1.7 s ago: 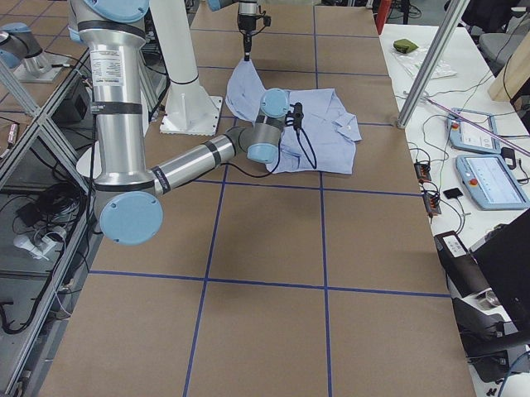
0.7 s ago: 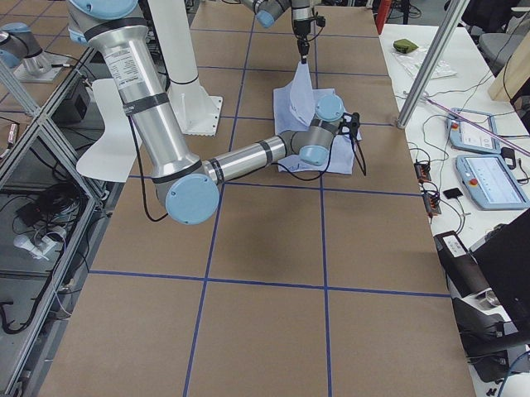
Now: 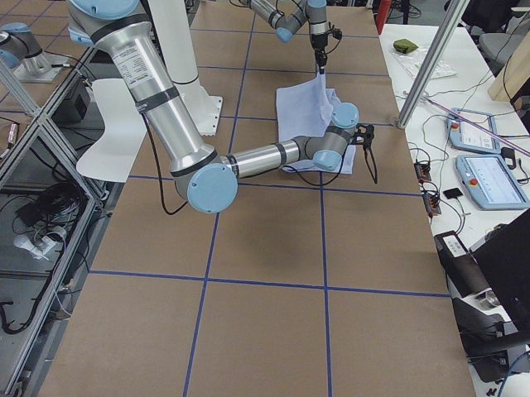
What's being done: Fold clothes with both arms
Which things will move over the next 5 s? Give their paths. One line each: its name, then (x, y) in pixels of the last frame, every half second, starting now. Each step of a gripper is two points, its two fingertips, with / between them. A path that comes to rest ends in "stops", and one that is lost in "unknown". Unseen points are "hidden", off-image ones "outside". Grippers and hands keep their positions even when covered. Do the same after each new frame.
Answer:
light blue shirt: (316, 129) (317, 129) (317, 130) (317, 131) (317, 131) (317, 131) (317, 131) (317, 131) (317, 131) (313, 132) (306, 134)
robot's right gripper: (341, 148)/(341, 148) (341, 151)/(341, 152) (340, 153)/(340, 153) (341, 150)/(338, 161) (325, 146)/(321, 166) (307, 151)/(303, 171) (300, 155)/(296, 174) (295, 157)/(291, 175) (288, 164)/(287, 169) (283, 165)/(283, 165) (262, 158)/(262, 158)

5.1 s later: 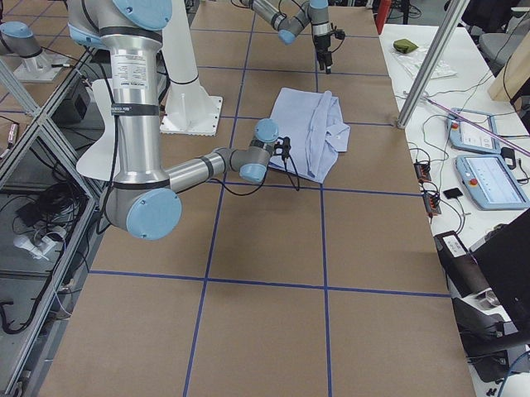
light blue shirt: (305, 134) (283, 139) (262, 144) (256, 146) (256, 146) (256, 146) (256, 146) (256, 146) (257, 144) (261, 142) (265, 139)
robot's left gripper: (322, 71)/(328, 75) (322, 71)/(328, 75) (322, 71)/(328, 74) (320, 70)/(325, 73) (301, 75)/(306, 78) (278, 88)/(286, 92) (268, 94)/(276, 101) (269, 97)/(276, 103) (270, 100)/(274, 103) (272, 101)/(272, 101) (284, 95)/(284, 95)
robot's right gripper: (260, 158)/(260, 158) (225, 149)/(225, 149) (199, 140)/(199, 140) (204, 127)/(204, 137) (238, 112)/(238, 133) (258, 108)/(258, 130) (261, 109)/(260, 131) stops

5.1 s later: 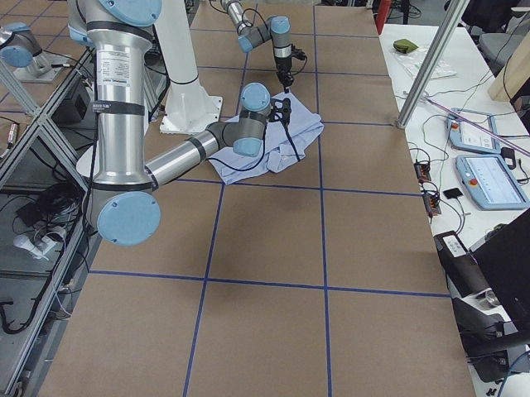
light blue shirt: (265, 139) (280, 132) (295, 126) (298, 126) stops
robot's left gripper: (286, 94)/(286, 94) (316, 93)/(316, 93) (341, 96)/(341, 96) (351, 95)/(351, 95) (347, 93)/(351, 95) (327, 83)/(333, 86) (304, 63)/(308, 65) (292, 56)/(296, 57) (290, 57)/(294, 59) (288, 60)/(292, 62) (287, 61)/(290, 64)
robot's right gripper: (264, 110)/(264, 133) (267, 111)/(266, 134) (269, 113)/(268, 136) (272, 115)/(270, 138) (278, 117)/(276, 139) (286, 112)/(285, 132) (291, 107)/(291, 123) (301, 109)/(302, 123) (306, 115)/(308, 127) (304, 122)/(307, 131) (302, 125)/(306, 134)

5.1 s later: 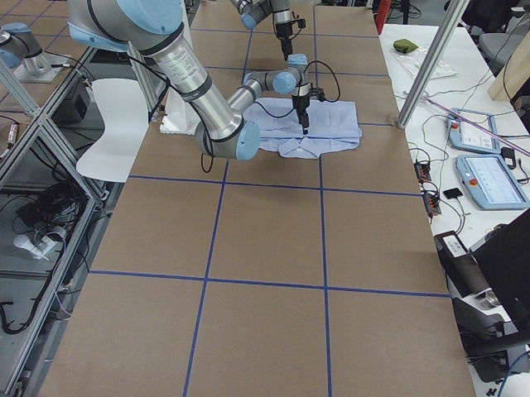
robot's left gripper: (287, 62)/(290, 64) (286, 63)/(289, 65) (284, 66)/(287, 68) (280, 70)/(283, 72) (279, 70)/(282, 72) (267, 79)/(270, 82) (249, 92)/(253, 96) (248, 97)/(252, 102) stops
robot's right gripper: (301, 126)/(305, 134) (301, 129)/(305, 137) (302, 136)/(308, 144) (302, 152)/(309, 160) (299, 152)/(306, 161) (287, 134)/(294, 146) (273, 119)/(277, 133) (266, 115)/(268, 130) stops

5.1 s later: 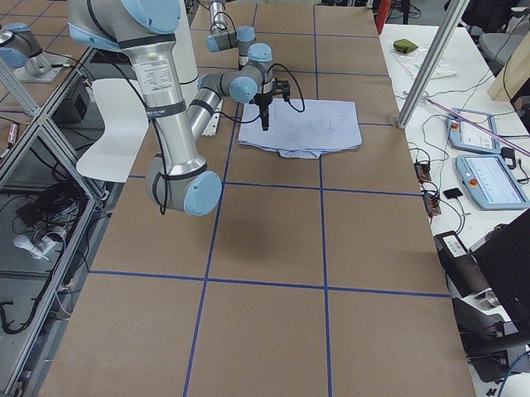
robot's right gripper: (264, 115)/(266, 130) (262, 114)/(262, 130) (253, 119)/(250, 135) (246, 126)/(238, 140) (245, 131)/(235, 144) (247, 129)/(236, 141) (247, 133)/(236, 145) (247, 134)/(237, 145) (244, 138)/(240, 142) (243, 139)/(242, 140) (242, 134)/(242, 135)

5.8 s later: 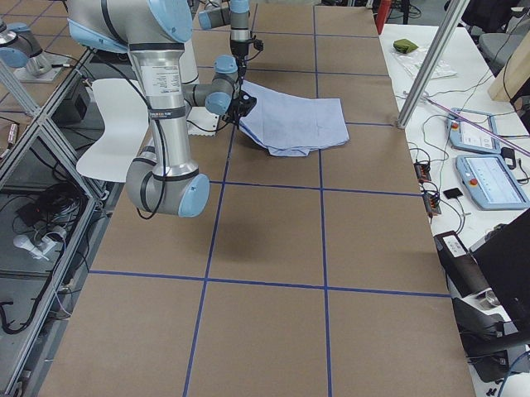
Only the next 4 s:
light blue shirt: (291, 121) (277, 119) (269, 119) (265, 120) (261, 121) (263, 122) (268, 123) (272, 123) (278, 124)
robot's left gripper: (240, 85)/(240, 85) (229, 77)/(229, 77) (215, 70)/(215, 70) (211, 67)/(211, 67) (226, 66)/(226, 66) (249, 70)/(249, 70) (263, 75)/(263, 76) (276, 85)/(276, 85) (281, 87)/(281, 87)
robot's right gripper: (236, 123)/(235, 124) (224, 113)/(224, 114) (210, 100)/(209, 100) (213, 97)/(212, 97) (226, 105)/(226, 106) (247, 104)/(246, 105) (265, 109)/(264, 109) (277, 113)/(277, 114) (287, 115)/(287, 116)

